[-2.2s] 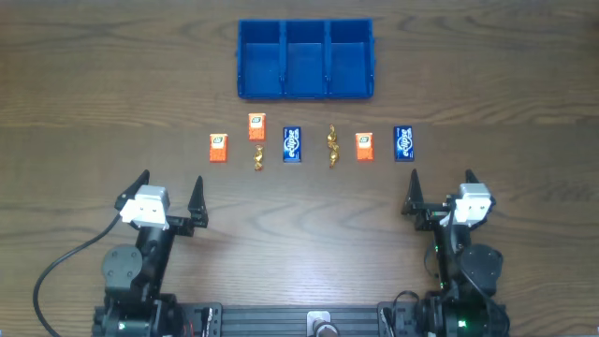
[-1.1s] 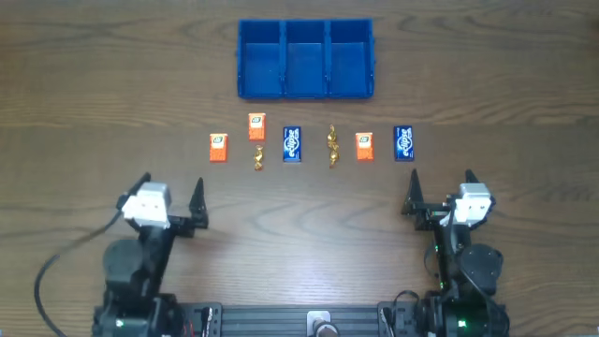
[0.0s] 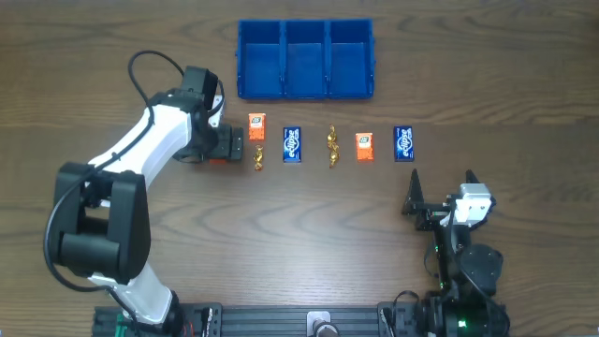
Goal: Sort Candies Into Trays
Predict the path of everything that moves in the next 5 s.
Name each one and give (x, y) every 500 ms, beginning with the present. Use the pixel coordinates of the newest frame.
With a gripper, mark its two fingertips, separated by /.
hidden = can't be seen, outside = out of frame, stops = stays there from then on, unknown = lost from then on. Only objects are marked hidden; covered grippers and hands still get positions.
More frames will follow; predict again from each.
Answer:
orange Tic Tac box: (218, 147) (218, 150) (217, 145) hidden hidden (260, 57) (261, 74) (263, 79) hidden hidden hidden
robot's left gripper: (205, 141)/(245, 144) (205, 139)/(243, 142) (219, 140)/(231, 140) (221, 83)/(235, 83) (255, 30)/(269, 31) (261, 41)/(275, 42) (246, 41)/(288, 42) (251, 42)/(303, 44) (246, 116)/(287, 115) (245, 119)/(283, 117) (249, 121)/(280, 121)

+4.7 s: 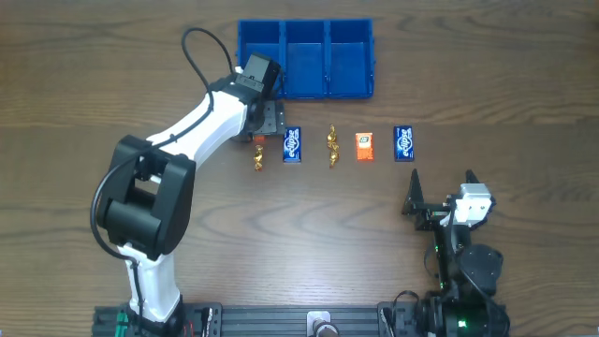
orange Tic Tac box: (257, 128) (258, 129) hidden hidden hidden hidden hidden hidden (260, 76) stops
robot's left gripper: (245, 119)/(282, 118) (255, 121)/(274, 121) (262, 112)/(276, 112) (254, 30)/(270, 30) (256, 39)/(271, 39) (253, 42)/(278, 42) (269, 36)/(313, 38) (357, 115)/(401, 117) (358, 137)/(396, 138) (358, 143)/(393, 144) (358, 142)/(392, 145)

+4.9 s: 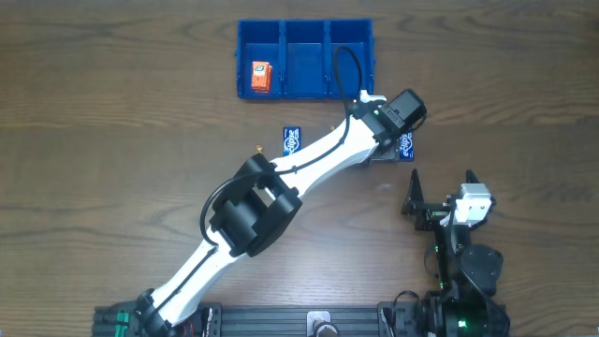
robot's left gripper: (358, 142)/(392, 145) (362, 143)/(389, 145) (364, 143)/(385, 145) (369, 141)/(382, 142) (278, 19)/(294, 17) (259, 35)/(275, 35) (259, 43)/(274, 44) (260, 47)/(274, 47) (240, 41)/(281, 40) (173, 39)/(230, 38) (113, 154)/(169, 152)

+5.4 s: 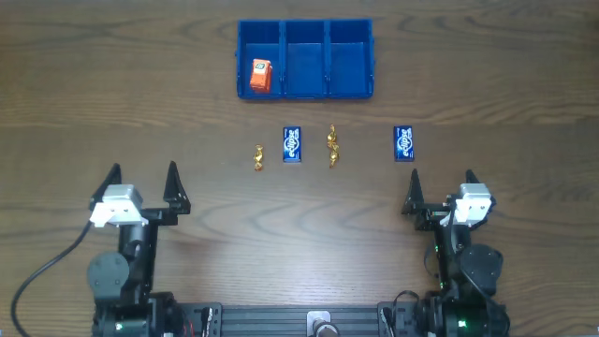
robot's left gripper: (125, 158)/(179, 160) (150, 164)/(201, 175) stops
robot's right gripper: (418, 168)/(469, 169) (418, 168)/(469, 169) (418, 168)/(469, 169) (418, 168)/(469, 169) (418, 164)/(468, 164) (456, 157)/(522, 161) (410, 125)/(460, 128) (390, 131)/(434, 132) (388, 142)/(430, 143) (386, 141)/(427, 140) (398, 140)/(414, 141)

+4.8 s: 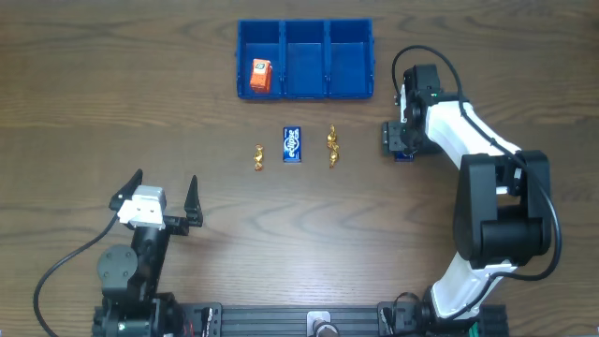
blue Eclipse mint tin: (403, 143) (405, 144) hidden hidden hidden hidden hidden hidden hidden hidden (306, 73)
robot's right gripper: (390, 140)/(422, 140) (398, 140)/(413, 140) (362, 69)/(379, 67) (306, 18)/(325, 17) (296, 44)/(312, 43) (297, 54)/(313, 53) (298, 51)/(313, 50) (284, 49)/(327, 47) (288, 51)/(331, 49) (283, 111)/(327, 109) (272, 142)/(314, 138)

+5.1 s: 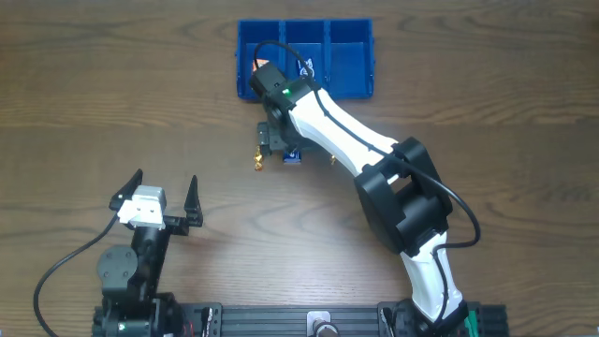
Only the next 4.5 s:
blue Eclipse mint tin: (292, 144) (292, 144) (292, 144) (295, 144) (291, 123) (293, 97) (300, 79) (305, 64) (305, 69) hidden
robot's right gripper: (273, 143)/(314, 140) (276, 141)/(317, 140) (276, 140)/(317, 139) (288, 141)/(306, 141) (291, 140)/(305, 140) (288, 13)/(306, 13) (300, 40)/(316, 39) (301, 51)/(316, 50) (286, 49)/(328, 46) (283, 61)/(328, 56)

